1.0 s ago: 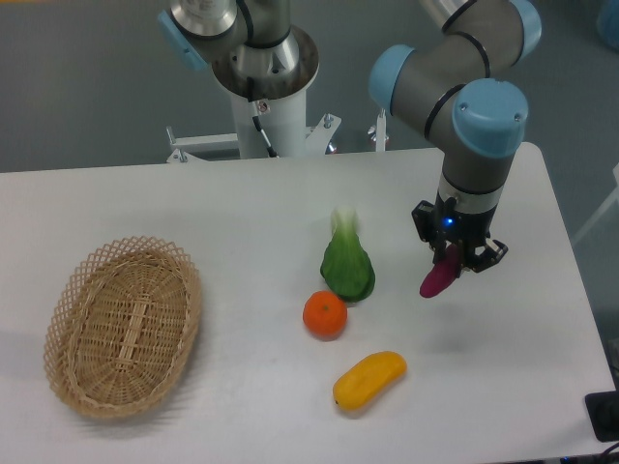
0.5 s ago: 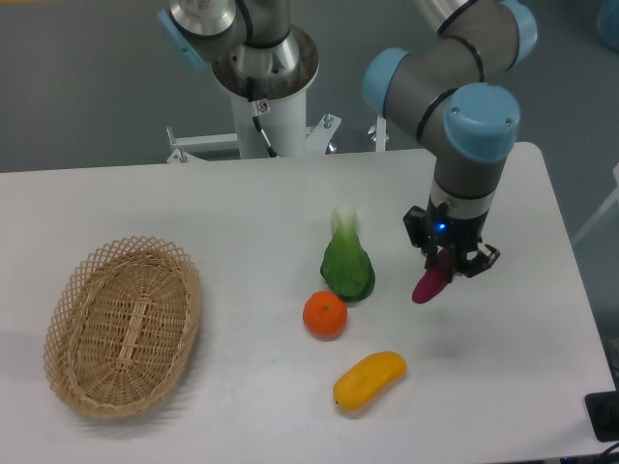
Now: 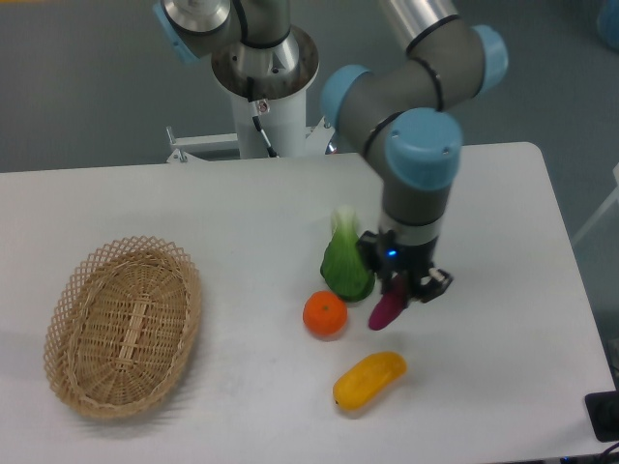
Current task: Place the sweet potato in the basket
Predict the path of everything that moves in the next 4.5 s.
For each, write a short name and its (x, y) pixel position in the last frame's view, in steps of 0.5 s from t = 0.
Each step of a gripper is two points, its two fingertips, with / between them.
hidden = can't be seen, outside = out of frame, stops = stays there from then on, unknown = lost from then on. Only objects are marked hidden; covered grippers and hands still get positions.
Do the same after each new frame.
purple sweet potato: (392, 304) (304, 327) (199, 316) (134, 310) (125, 318) (136, 339) stops
gripper: (397, 297)/(397, 297) (313, 318)/(313, 318) (190, 320)/(190, 320) (123, 299)/(120, 295) (125, 314)/(98, 274) (177, 315)/(141, 278) (354, 302)/(307, 270) (481, 269)/(432, 239) (520, 246)/(473, 215) unknown

